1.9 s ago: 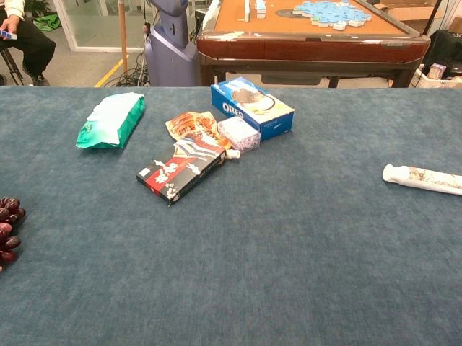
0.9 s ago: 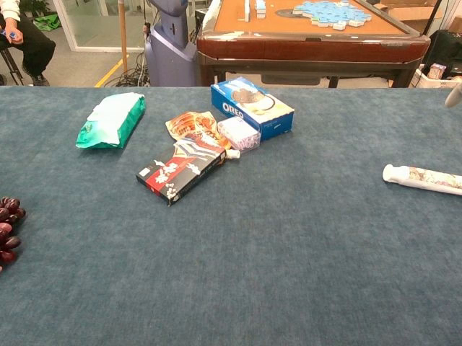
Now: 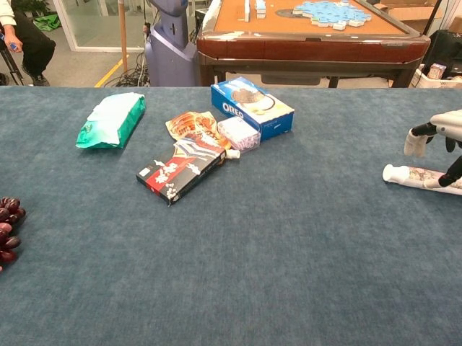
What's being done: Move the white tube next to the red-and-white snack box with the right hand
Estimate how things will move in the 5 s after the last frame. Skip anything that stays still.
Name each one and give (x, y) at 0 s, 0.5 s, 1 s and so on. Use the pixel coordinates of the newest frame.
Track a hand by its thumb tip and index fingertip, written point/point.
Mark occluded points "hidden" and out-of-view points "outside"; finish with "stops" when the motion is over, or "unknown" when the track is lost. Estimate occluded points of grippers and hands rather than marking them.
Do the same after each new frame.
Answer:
white floral toothpaste tube: (435, 181) (435, 181) (435, 181) (428, 179) (407, 166) (350, 136) (295, 130) (255, 140) (235, 142) (228, 144) (217, 138)
left robot hand: outside outside outside outside outside (0, 164)/(56, 104) (42, 176)/(116, 117) (73, 195)/(151, 139) (91, 207)/(168, 154) (94, 210)/(170, 161) (92, 216)/(167, 169)
right robot hand: (425, 185)/(408, 154) (423, 187)/(415, 167) (421, 189)/(414, 169) (410, 183)/(405, 166) (386, 168)/(379, 152) (328, 145)/(313, 129) (274, 143)/(253, 129) (235, 155)/(215, 142) (213, 158)/(195, 144) (205, 159)/(189, 145) (197, 158)/(183, 143)

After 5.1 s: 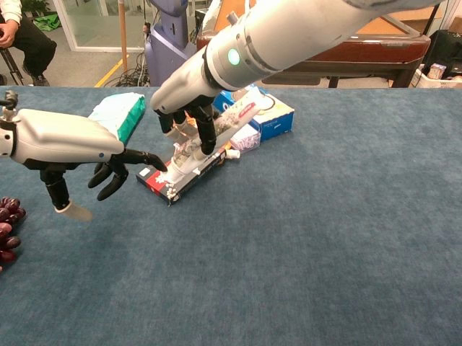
white floral toothpaste tube: (214, 136) (206, 133) (201, 131) (197, 130) (195, 129) (193, 126) (183, 123) (177, 115) (190, 110) (215, 113) (220, 142)
left robot hand: (91, 218)/(166, 171) (92, 219)/(165, 174) (94, 220)/(167, 174) (96, 221)/(169, 175) (97, 220)/(169, 175) (94, 223)/(159, 185) (95, 222)/(147, 194) (95, 222)/(141, 199) (88, 220)/(149, 185) (68, 210)/(139, 164) (48, 199)/(117, 152)
right robot hand: (195, 157)/(182, 143) (187, 156)/(178, 141) (184, 154)/(176, 141) (179, 154)/(173, 141) (177, 153)/(171, 141) (172, 150)/(165, 137) (160, 148)/(154, 134) (150, 140)/(146, 126) (160, 133)/(156, 119) (184, 135)/(179, 120) (204, 147)/(190, 125)

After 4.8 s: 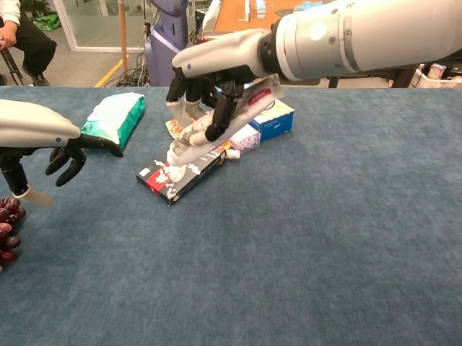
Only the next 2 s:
white floral toothpaste tube: (224, 120) (214, 176) (205, 220) stops
left robot hand: (52, 203)/(121, 156) (43, 194)/(110, 146) (35, 181)/(98, 132) (7, 142)/(46, 88) outside
right robot hand: (192, 141)/(187, 125) (222, 155)/(193, 125) (254, 152)/(205, 107) (361, 110)/(317, 51) outside

